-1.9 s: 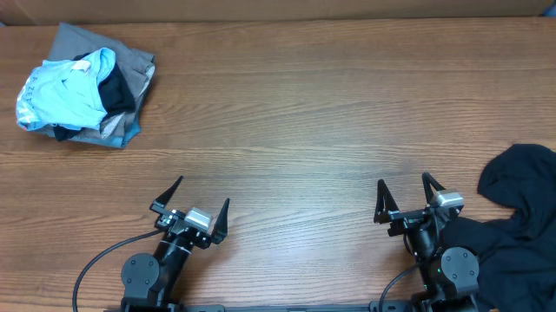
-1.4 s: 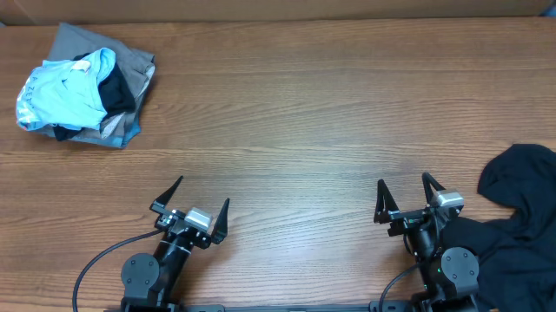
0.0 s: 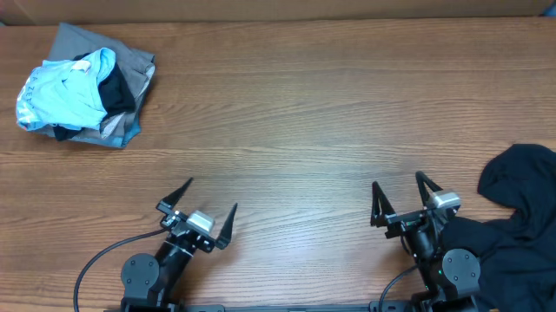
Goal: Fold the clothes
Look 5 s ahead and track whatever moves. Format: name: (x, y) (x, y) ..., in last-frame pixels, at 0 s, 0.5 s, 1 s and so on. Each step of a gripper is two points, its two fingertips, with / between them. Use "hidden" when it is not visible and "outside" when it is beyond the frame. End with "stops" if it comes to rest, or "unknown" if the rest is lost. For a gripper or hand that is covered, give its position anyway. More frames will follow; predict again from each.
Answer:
black t-shirt: (513, 243) (513, 243) (513, 243) (513, 243) (513, 243) (510, 240) (440, 174) (365, 138) (351, 133) stops
robot's left gripper: (194, 180)/(235, 204) (193, 182)/(235, 207) (180, 165)/(226, 181) (194, 158)/(236, 171) (198, 157)/(239, 171) (198, 157)/(239, 172) (189, 154)/(233, 169) (152, 146)/(208, 161) (202, 130)/(246, 138) (243, 149)/(270, 150) (246, 154)/(264, 155)
robot's right gripper: (374, 184)/(415, 174) (375, 185)/(412, 176) (354, 131)/(394, 133) (435, 110)/(468, 139) (487, 149)/(504, 179) (482, 173)/(484, 175) (375, 103)/(375, 103) (286, 131)/(313, 130) (390, 96)/(425, 109) (392, 114)/(430, 130) (388, 117)/(425, 133)

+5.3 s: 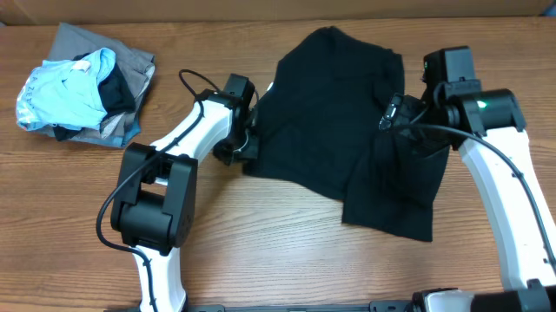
black t-shirt: (349, 134) (285, 147) (275, 148) (275, 148) (296, 146) (314, 144) (314, 144) (331, 144) (352, 143) (365, 143) (365, 143)
robot's left gripper: (242, 162)/(242, 162) (175, 174)/(175, 174) (172, 176)/(173, 175) (176, 173)/(181, 171) (176, 174)/(181, 172) (172, 178)/(186, 172) (171, 179)/(186, 173) (171, 179)/(186, 173) (171, 179)/(187, 173) (188, 172)/(204, 166) (234, 189)/(252, 187)
robot's right gripper: (383, 122)/(418, 137) (372, 134)/(400, 144) (354, 125)/(376, 130) (360, 125)/(366, 126) (433, 80)/(437, 81) (472, 71)/(510, 97) (431, 137)/(461, 161) (407, 184)/(417, 193) (471, 179)/(473, 181) (474, 150)/(493, 175) (474, 122)/(492, 148)

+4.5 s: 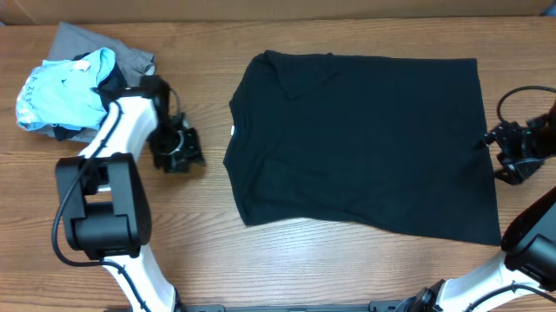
black t-shirt: (365, 143) (365, 143) (364, 144) (354, 148) (345, 153) (345, 153) (343, 147) (341, 144) stops
robot's left gripper: (192, 172)/(208, 165) (235, 192)/(253, 190) (241, 223)/(258, 222) (215, 214)/(216, 214) (207, 207)/(210, 207) (207, 207)/(211, 205) (208, 202)/(224, 195) (213, 200)/(230, 193) (213, 202)/(230, 194) (213, 202)/(230, 195) (216, 202)/(226, 198)
robot's right gripper: (471, 147)/(489, 172) (474, 122)/(492, 148) (474, 123)/(492, 149) (469, 152)/(489, 181) (441, 194)/(457, 219) (440, 160)/(441, 161) (431, 123)/(431, 123) (430, 114)/(435, 125) (465, 198)/(474, 217) (436, 236)/(445, 260) (449, 240)/(449, 240)

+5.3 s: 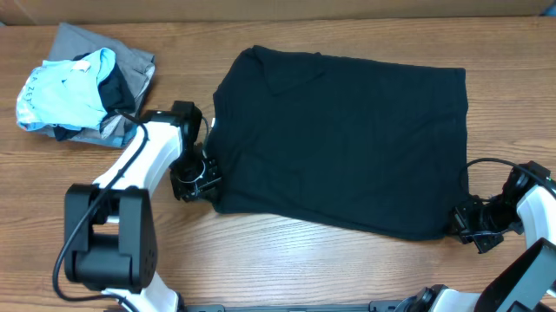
black t-shirt: (341, 141) (341, 137) (341, 123) (342, 119) (342, 119) (342, 119) (342, 119) (342, 119) (342, 119) (342, 119) (339, 122)
robot's left gripper: (212, 201)/(216, 199) (212, 194)/(215, 192) (211, 173)/(212, 173) (212, 154)/(216, 152) (205, 157)/(220, 150) (218, 140)/(245, 136) (235, 146)/(235, 145) (222, 144)/(225, 143) (209, 158)/(226, 154) (212, 169)/(221, 167) (216, 171)/(216, 171)
robot's right gripper: (446, 233)/(446, 233) (440, 200)/(440, 200) (457, 171)/(457, 172) (463, 161)/(463, 161) (459, 151)/(459, 151) (460, 151)/(460, 152) (459, 153)/(459, 153) (452, 145)/(454, 149) (453, 158)/(466, 188) (451, 182)/(461, 203) (444, 177)/(449, 187)

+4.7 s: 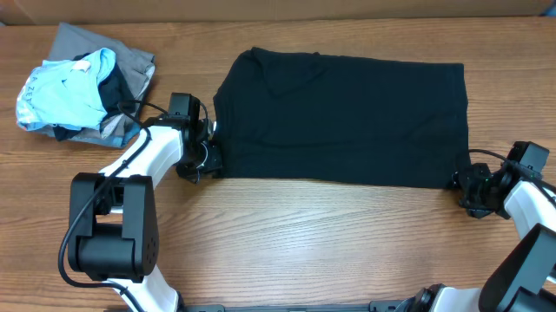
black t-shirt: (341, 119) (337, 125) (316, 168) (316, 170) (316, 172) stops
robot's left gripper: (216, 171)/(217, 171) (212, 179)/(212, 179) (176, 219)/(182, 216) (166, 150)/(193, 141) (199, 78)/(225, 76) (226, 97)/(244, 96) (233, 101)/(243, 101) (212, 87)/(239, 86) (218, 88)/(237, 89) (229, 97)/(229, 97) (227, 94)/(227, 94)
robot's right gripper: (452, 178)/(461, 197) (440, 195)/(440, 195) (440, 219)/(449, 236) (460, 151)/(471, 172) (452, 120)/(465, 138) (447, 107)/(460, 125) (448, 100)/(460, 116) (445, 108)/(457, 125) (443, 111)/(455, 128) (447, 105)/(458, 120) (438, 94)/(452, 110)

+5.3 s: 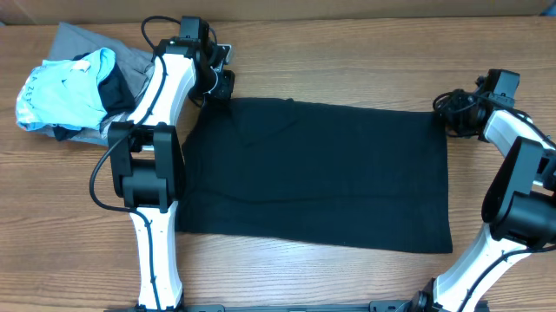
black t-shirt: (314, 175) (314, 176) (314, 177) (313, 183) (311, 188) (309, 192) (308, 196) (306, 197) (306, 197) (299, 195) (309, 193)
robot's left gripper: (229, 96)/(229, 96) (229, 97)/(229, 97) (226, 105)/(226, 105) (219, 118)/(220, 118) (214, 133)/(214, 133) (208, 156)/(208, 156) (204, 159)/(205, 159) (195, 165)/(206, 164) (193, 155)/(206, 154) (174, 128)/(196, 128) (160, 132)/(183, 131)
robot's right gripper: (438, 106)/(448, 116) (439, 116)/(439, 116) (454, 112)/(455, 112) (454, 140)/(454, 140) (448, 155)/(448, 155) (451, 166)/(451, 166) (453, 182)/(453, 182) (448, 179)/(467, 198) (443, 178)/(464, 199) (414, 204)/(418, 211) (463, 175)/(464, 176)

